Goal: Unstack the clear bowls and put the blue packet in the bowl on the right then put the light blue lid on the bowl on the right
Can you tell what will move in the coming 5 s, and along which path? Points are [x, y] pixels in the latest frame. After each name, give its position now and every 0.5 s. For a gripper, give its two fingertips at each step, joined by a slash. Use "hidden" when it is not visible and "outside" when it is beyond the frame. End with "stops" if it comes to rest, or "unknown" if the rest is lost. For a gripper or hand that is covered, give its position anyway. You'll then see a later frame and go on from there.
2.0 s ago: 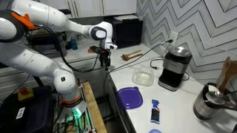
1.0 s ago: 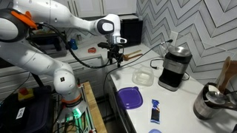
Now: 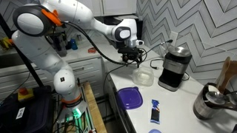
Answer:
clear plastic bowl: [144, 75] [144, 75] [144, 75] [145, 75] [144, 72] [142, 68] [141, 71] [139, 75] [141, 79] [144, 83] [148, 88]
gripper: [138, 68]/[128, 66] [144, 69]/[134, 69] [143, 72]/[136, 71] [140, 73]/[139, 73] [139, 70]/[138, 70] [135, 66]/[134, 66] [134, 67]/[133, 67] [132, 73]/[131, 73] [133, 73]/[132, 73] [137, 79]/[136, 79] [139, 84]/[138, 84]

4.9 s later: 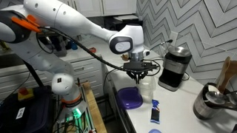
clear plastic bowl: [147, 88] [150, 90] [149, 92] stops
gripper: [138, 83]/[137, 83] [141, 85]/[140, 85] [140, 89]/[139, 89] [148, 86]/[142, 87] [156, 89]/[142, 88] [158, 91]/[144, 89] [158, 107]/[143, 102] [165, 111]/[149, 106] [162, 110]/[153, 107] [159, 111]/[155, 110] [158, 109]/[158, 109]

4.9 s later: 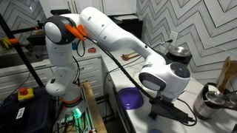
clear plastic bowl: [150, 93] [150, 93] [150, 93] [150, 93] [150, 93] [150, 94] [152, 96] [154, 98] stops
blue snack packet: [156, 110] [158, 110] [156, 97] [151, 85] [150, 87] [149, 90] [153, 93] [153, 98] stops
gripper: [158, 110]/[157, 110] [160, 110]/[159, 110] [157, 98]/[157, 98] [152, 86]/[152, 86] [149, 86]/[149, 86] [149, 90]/[149, 90] [153, 91]/[153, 91] [157, 92]/[154, 93] [168, 91]/[155, 94] [171, 93]/[155, 95] [180, 103]/[161, 100]

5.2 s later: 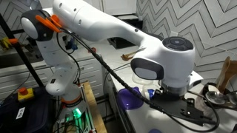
gripper: [182, 113]/[162, 106] outside/[161, 119] outside/[159, 126] outside/[159, 127] outside outside outside outside outside outside outside

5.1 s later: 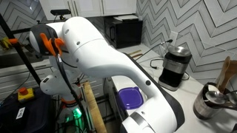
light blue lid: hidden hidden [160, 117] [161, 115] [163, 105] [167, 99] [169, 96] [166, 94] [164, 91] [161, 91] [159, 91]
gripper: outside outside [156, 121]/[156, 119] [155, 120]/[156, 118] [159, 107]/[159, 106] [158, 100]/[159, 99] [159, 98]/[160, 97] [158, 97]/[160, 95] [155, 91]/[156, 90] [151, 91]/[152, 90] [150, 90]/[151, 89]

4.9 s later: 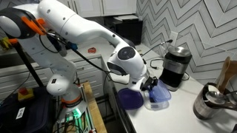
light blue lid: [160, 91] [159, 91] [157, 91] [156, 92] [155, 93] stops
gripper: [150, 90]/[151, 90] [149, 89]/[150, 89] [146, 90]/[147, 90] [145, 91]/[147, 91] [145, 91]/[146, 91] [143, 93]/[149, 91] [142, 92]/[151, 90] [142, 92]/[152, 89] [137, 90]/[150, 86] [133, 93]/[146, 89] [134, 97]/[146, 93]

